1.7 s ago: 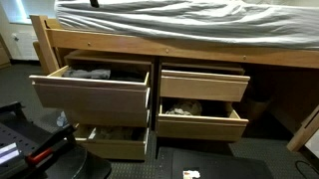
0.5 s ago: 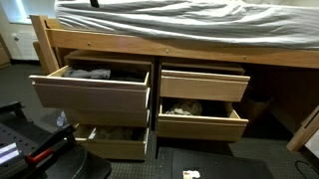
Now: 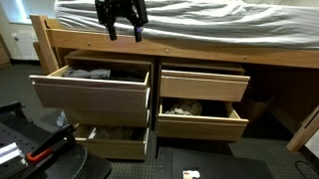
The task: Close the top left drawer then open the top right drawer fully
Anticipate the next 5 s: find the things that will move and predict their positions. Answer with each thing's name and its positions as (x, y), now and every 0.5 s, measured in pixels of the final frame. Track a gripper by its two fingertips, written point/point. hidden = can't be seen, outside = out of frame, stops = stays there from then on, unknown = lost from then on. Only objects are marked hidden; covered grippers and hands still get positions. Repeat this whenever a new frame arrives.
wooden drawer with grey clothes: (93, 88) (93, 88) (93, 88) (93, 88) (93, 88) (93, 88) (94, 88) (97, 86) (98, 85) stops
gripper: (138, 41)/(115, 40) (150, 76)/(126, 71) (140, 86)/(119, 83) (138, 82)/(121, 82) (126, 100)/(114, 93) (123, 111)/(112, 102) (108, 95)/(104, 84) (107, 91)/(104, 80) (117, 80)/(114, 69) (129, 76)/(125, 65) (133, 77)/(131, 66)

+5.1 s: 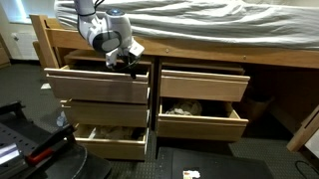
wooden drawer with grey clothes: (99, 84) (99, 84) (99, 84) (99, 83) (103, 80) (106, 78) (108, 77) (110, 76) stops
gripper: (135, 78)/(132, 67) (135, 83)/(133, 74) (129, 90)/(127, 81) (129, 90)/(127, 81) (124, 86)/(122, 77) (124, 81)/(122, 71) (140, 80)/(137, 71) (142, 74)/(140, 65) (174, 61)/(172, 52) (174, 61)/(171, 52) (189, 56)/(183, 48)

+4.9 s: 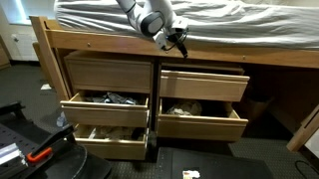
gripper: (186, 56)/(181, 48) (182, 60)/(175, 53) (175, 64)/(168, 57) (173, 76)/(170, 68) (170, 77)/(168, 69) (170, 77)/(168, 69) (169, 80)/(167, 72) (176, 74)/(174, 67) (179, 72)/(176, 66) (174, 75)/(169, 68) (172, 78)/(168, 71)

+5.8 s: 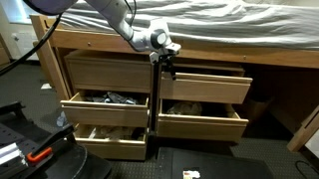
wooden drawer with blue clothes: (204, 87) (205, 87) (205, 88) (205, 88) (206, 90) (209, 93) stops
gripper: (174, 79)/(171, 74) (174, 77)/(171, 73) (171, 77)/(168, 73) (168, 79)/(164, 75) (172, 83)/(170, 79) (178, 90)/(178, 88) (179, 90)/(179, 88) (178, 81)/(179, 77) (177, 87)/(178, 84) (177, 85)/(178, 83) (186, 89)/(184, 84)

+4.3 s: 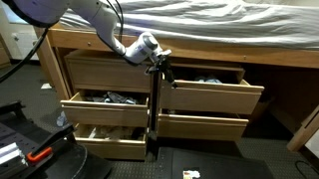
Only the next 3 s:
gripper: (176, 87)/(177, 85) (184, 89)/(183, 84) (181, 85)/(179, 80) (174, 80)/(172, 75) (168, 81)/(167, 79) (170, 84)/(172, 83) (184, 94)/(188, 93)

